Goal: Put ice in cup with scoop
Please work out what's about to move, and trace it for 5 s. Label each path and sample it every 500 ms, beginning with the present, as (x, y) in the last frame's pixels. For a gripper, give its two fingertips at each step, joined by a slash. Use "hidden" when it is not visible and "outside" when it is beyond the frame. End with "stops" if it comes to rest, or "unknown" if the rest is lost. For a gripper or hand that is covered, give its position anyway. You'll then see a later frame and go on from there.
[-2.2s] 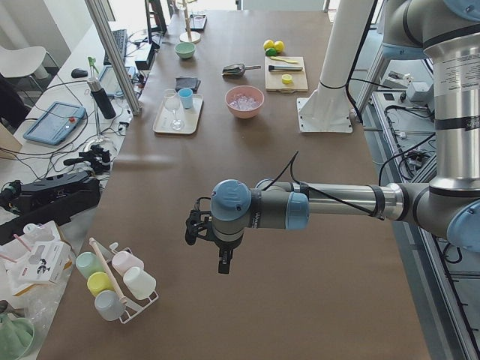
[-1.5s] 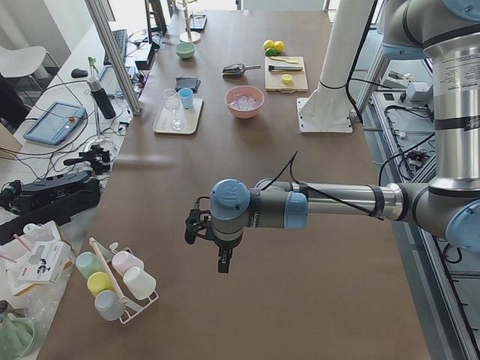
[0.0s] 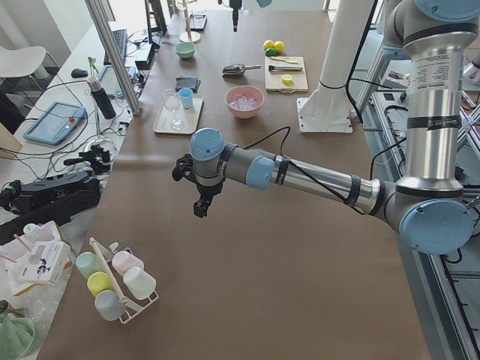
metal scoop: (237, 70) (237, 70) (237, 70) (237, 70) (237, 70) (237, 70) (237, 70) (237, 69) (237, 67) (236, 62) (232, 52)
robot's left gripper: (204, 215)/(217, 194) (201, 191)/(218, 175) (202, 172)/(221, 160) (206, 158)/(226, 150) (210, 149)/(230, 144) (220, 139)/(239, 137) (231, 133)/(250, 133) (230, 130)/(248, 130) (227, 130)/(245, 130) (226, 129)/(243, 129) (224, 126)/(241, 127)
robot's right gripper: (237, 31)/(237, 26) (243, 51)/(244, 44) (249, 64)/(251, 57) (250, 73)/(252, 66) (253, 74)/(255, 66) (255, 73)/(256, 66) (256, 74)/(257, 67) (257, 74)/(258, 69) (258, 73)/(258, 71) (254, 63)/(254, 61) (242, 41)/(241, 39)

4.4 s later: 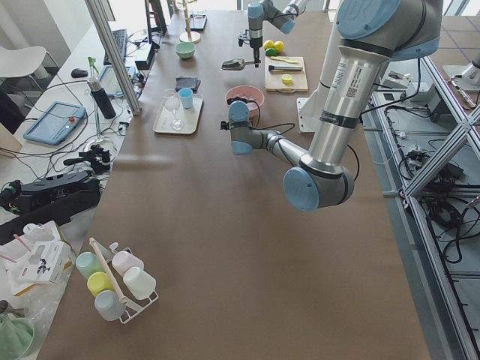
metal scoop: (237, 65) (233, 55) (229, 45) (228, 40) (235, 45) (242, 51) (247, 56) (249, 61) (252, 66) (252, 71) (253, 76)
robot's left gripper: (227, 129)/(244, 129) (224, 127)/(242, 127) (227, 126)/(244, 126) (228, 121)/(245, 122) (230, 120)/(246, 121) (232, 120)/(249, 121) stops
robot's right gripper: (257, 67)/(257, 66) (245, 46)/(244, 45) (241, 34)/(239, 32) (246, 25)/(243, 23) (249, 22)/(246, 20) (255, 31)/(251, 30) (258, 36)/(254, 35) (261, 38)/(258, 38) (262, 43)/(258, 42) (263, 46)/(260, 45) (264, 50)/(260, 49)

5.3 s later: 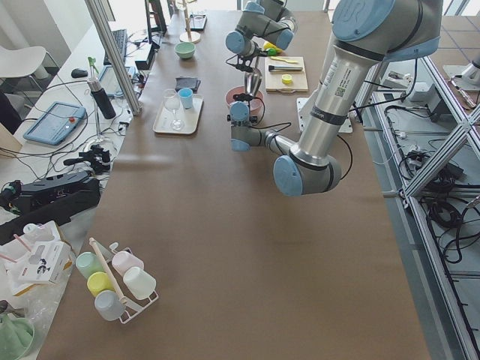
metal scoop: (253, 79) (252, 84) (251, 88) (251, 91) (252, 90) (252, 89) (253, 89) (254, 90) (256, 90) (256, 90) (252, 89)
robot's right gripper: (264, 55)/(261, 54) (264, 60)/(261, 59) (264, 65)/(260, 64) (262, 70)/(258, 69) (261, 71)/(258, 70) (261, 72)/(257, 71) (260, 74)/(257, 74) (261, 76)/(257, 76) (262, 78)/(258, 78) (261, 78)/(258, 77) (256, 75)/(252, 75)

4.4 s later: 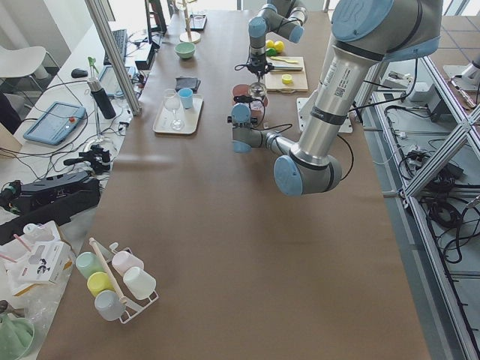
metal scoop: (257, 91) (253, 89) (249, 88) (245, 86) (238, 83) (232, 79) (227, 74) (218, 69) (210, 65) (209, 67) (212, 73)
robot's left gripper: (234, 122)/(251, 123) (234, 122)/(250, 123) (234, 123)/(251, 124) (235, 123)/(251, 124) (235, 124)/(251, 125) (234, 125)/(251, 126) (229, 126)/(246, 127) (219, 134)/(237, 134) (209, 151)/(228, 146) (200, 173)/(218, 162) (195, 194)/(212, 180)
robot's right gripper: (263, 78)/(259, 78) (257, 75)/(253, 75) (253, 74)/(250, 74) (252, 75)/(249, 74) (248, 72)/(244, 71) (241, 67)/(238, 66) (243, 65)/(240, 64) (235, 62)/(233, 60) (225, 64)/(224, 62) (236, 69)/(234, 67) (237, 71)/(236, 70)

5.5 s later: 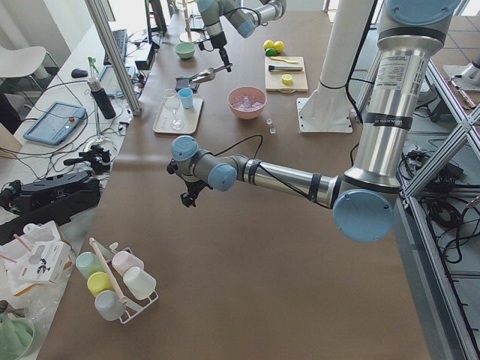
robot's left gripper: (194, 205)/(210, 189) (191, 211)/(207, 196) (187, 226)/(202, 208) (192, 243)/(204, 222) (192, 253)/(204, 231) (192, 254)/(204, 231) (193, 254)/(205, 231) (200, 260)/(212, 236) (205, 264)/(215, 239) (206, 261)/(215, 236) (209, 254)/(215, 228)

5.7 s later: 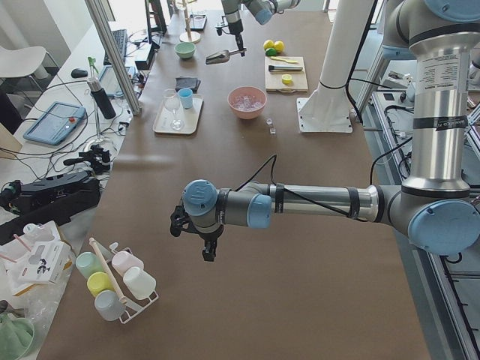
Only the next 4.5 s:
metal scoop: (221, 57) (226, 60) (232, 64) (235, 66) (236, 68) stops
robot's right gripper: (244, 56)/(244, 55) (252, 59)/(252, 57) (253, 65)/(253, 63) (257, 72)/(257, 70) (259, 73)/(259, 71) (259, 74)/(259, 68) (258, 71)/(259, 64) (253, 55)/(253, 48) (250, 35)/(249, 27) (250, 17)/(250, 11)

